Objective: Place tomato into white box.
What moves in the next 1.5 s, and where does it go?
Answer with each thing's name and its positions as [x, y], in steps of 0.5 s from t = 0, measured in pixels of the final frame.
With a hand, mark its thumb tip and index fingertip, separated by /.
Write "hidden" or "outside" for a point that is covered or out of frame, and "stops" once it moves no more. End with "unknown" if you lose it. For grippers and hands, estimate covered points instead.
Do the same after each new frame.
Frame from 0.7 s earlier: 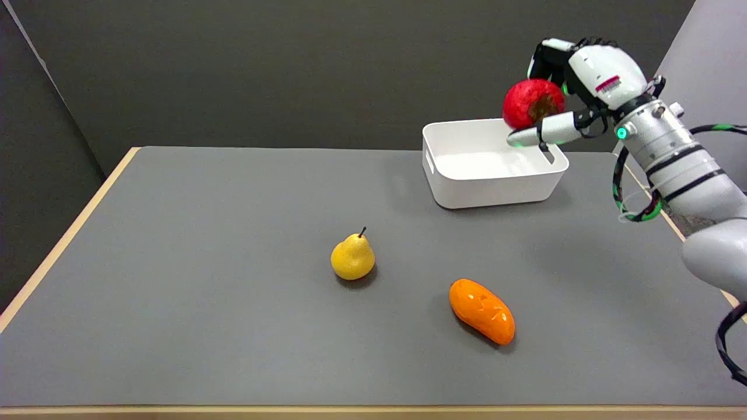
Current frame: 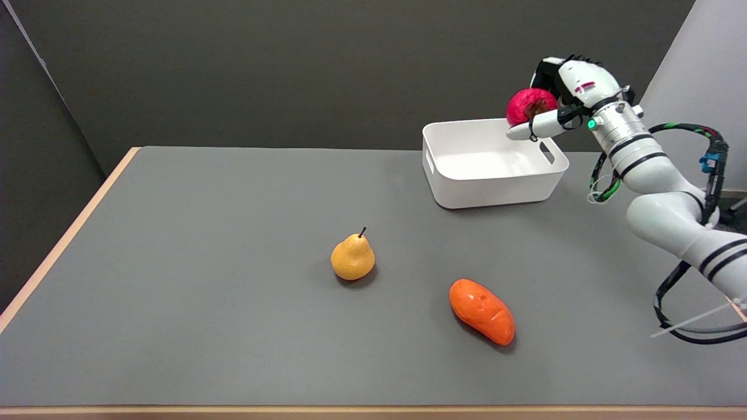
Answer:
red tomato: [531, 110] [517, 120] [472, 141] [445, 154]
white five-fingered robot hand: [510, 134]/[531, 91] [497, 141]/[518, 103] [484, 111]/[504, 71] [476, 92]/[495, 52]

